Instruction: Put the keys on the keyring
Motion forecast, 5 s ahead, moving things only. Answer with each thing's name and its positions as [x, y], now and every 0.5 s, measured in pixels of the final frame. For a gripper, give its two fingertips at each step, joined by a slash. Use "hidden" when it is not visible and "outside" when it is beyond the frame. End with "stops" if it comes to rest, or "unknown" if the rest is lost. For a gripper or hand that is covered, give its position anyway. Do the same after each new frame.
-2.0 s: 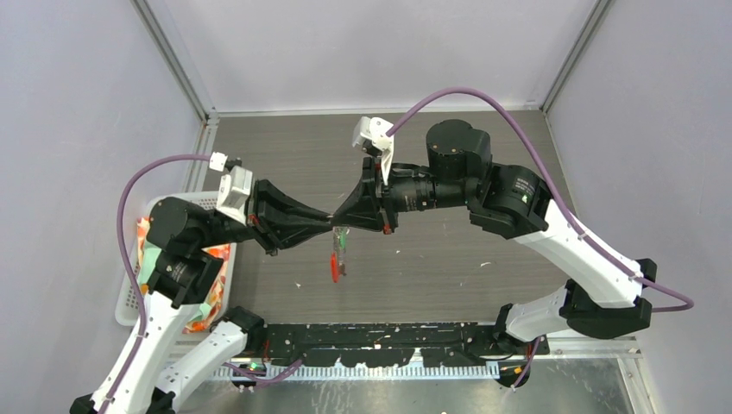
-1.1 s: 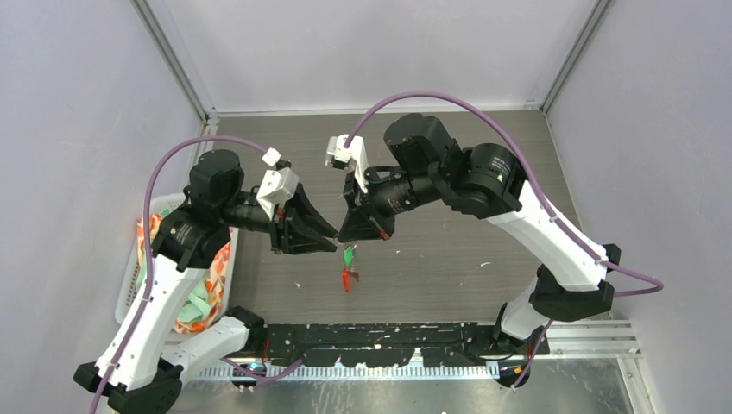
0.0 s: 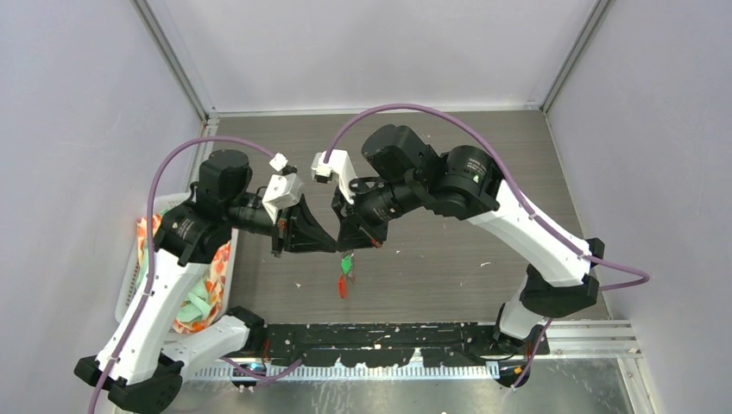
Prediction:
red-handled metal keyring holder: [343, 276] [347, 271] [351, 255] [347, 248] [345, 247] [345, 248] [342, 251] [341, 257] [340, 264] [338, 266] [334, 270]
key with green tag: [347, 264] [352, 260] [353, 240] [352, 236] [351, 233] [351, 235] [354, 243] [351, 253] [345, 260] [343, 262] [339, 264]
key with red tag: [350, 277] [351, 277] [350, 267] [347, 263] [343, 263] [345, 263] [345, 263] [345, 266] stops
robot's left gripper: [337, 248]/[337, 249] [338, 244]/[338, 245] [338, 229]/[338, 229] [338, 222]/[338, 223] [337, 222]/[337, 223] [336, 222]/[336, 223] [336, 222]/[336, 223] [336, 224]/[336, 225] [337, 237]/[336, 238] stops
robot's right gripper: [338, 247]/[338, 247] [335, 247]/[343, 225] [366, 227]/[375, 207] [348, 218]/[352, 211] [349, 214]/[351, 212] [352, 220]/[353, 219] [343, 228]/[344, 228] [353, 236]/[363, 218] [354, 243]/[355, 220] [342, 242]/[342, 230] [338, 236]/[338, 236]

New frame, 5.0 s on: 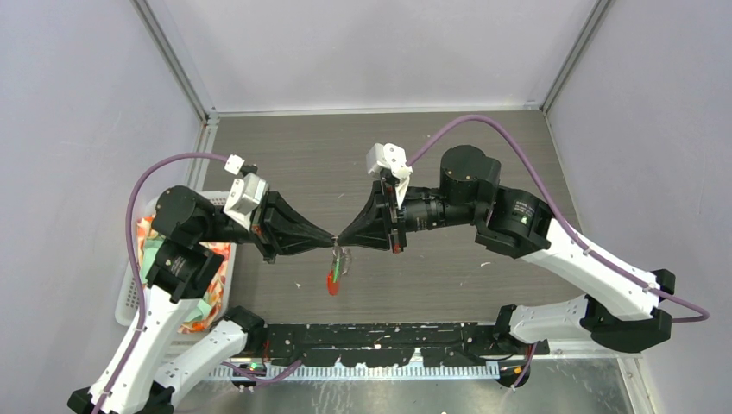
red-handled metal keyring holder: [334, 270] [341, 274] [348, 278] [348, 282] [342, 286] [340, 285] [342, 275] [341, 257] [343, 246] [351, 250] [350, 250]
key with green tag: [339, 264] [343, 267] [347, 271] [349, 272] [349, 272] [349, 273] [349, 266] [347, 250] [348, 238] [356, 234] [356, 235]
key with red tag: [344, 270] [351, 276] [358, 282] [358, 286] [351, 289] [352, 286] [353, 281] [353, 268] [352, 263] [349, 272] [341, 264]
robot's left gripper: [335, 238]/[335, 239] [338, 234]/[336, 254] [336, 254]/[335, 262] [339, 254]/[336, 266] [338, 258]/[338, 261] [339, 260]/[339, 261] [342, 244]/[342, 245] [343, 214]/[343, 214] [340, 214]/[340, 215] [340, 219]/[341, 220] [341, 224]/[341, 225]
robot's right gripper: [338, 236]/[338, 236] [338, 233]/[338, 233] [346, 249]/[346, 249] [342, 254]/[342, 254] [341, 257]/[341, 257] [340, 259]/[340, 259] [363, 239]/[375, 211] [352, 246]/[364, 223] [355, 227]/[355, 227] [362, 226]/[362, 226] [355, 224]/[355, 224]

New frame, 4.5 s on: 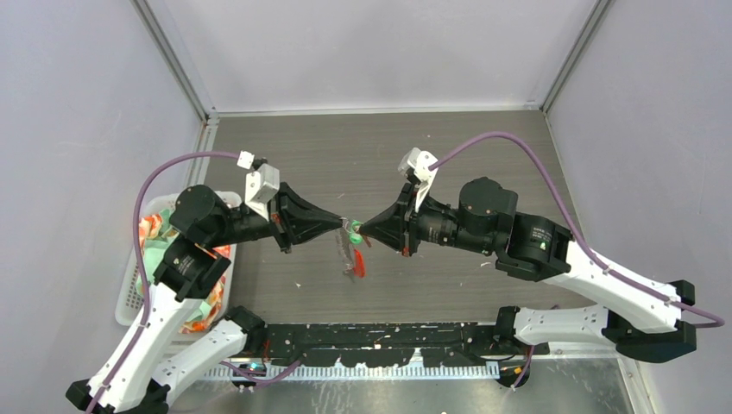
red-handled metal keyring holder: [351, 250] [350, 250] [349, 249] [368, 252] [351, 237] [334, 222] [370, 230] [382, 229] stops
key with green tag: [357, 233] [356, 235] [355, 237] [368, 228] [358, 220] [355, 216] [407, 227] [423, 221] stops
key with red tag: [349, 272] [340, 263] [332, 254] [369, 269] [346, 265] [315, 255] [328, 242] [344, 237] stops
robot's left gripper: [341, 220]/[341, 220] [341, 224]/[341, 225] [339, 226]/[339, 227] [339, 221]/[341, 234] [299, 194]/[323, 213] [267, 203]/[297, 213] [271, 208]/[299, 219] [266, 202]/[294, 211] [256, 188]/[283, 197] [251, 183]/[281, 191] [262, 191]/[291, 196]
robot's right gripper: [362, 226]/[362, 226] [355, 224]/[355, 224] [358, 225]/[358, 225] [370, 219]/[370, 219] [344, 221]/[344, 221] [350, 211]/[350, 211] [410, 216]/[412, 216] [432, 191]/[463, 193] [486, 202]/[517, 212] [487, 199]/[518, 209] [490, 193]/[520, 204]

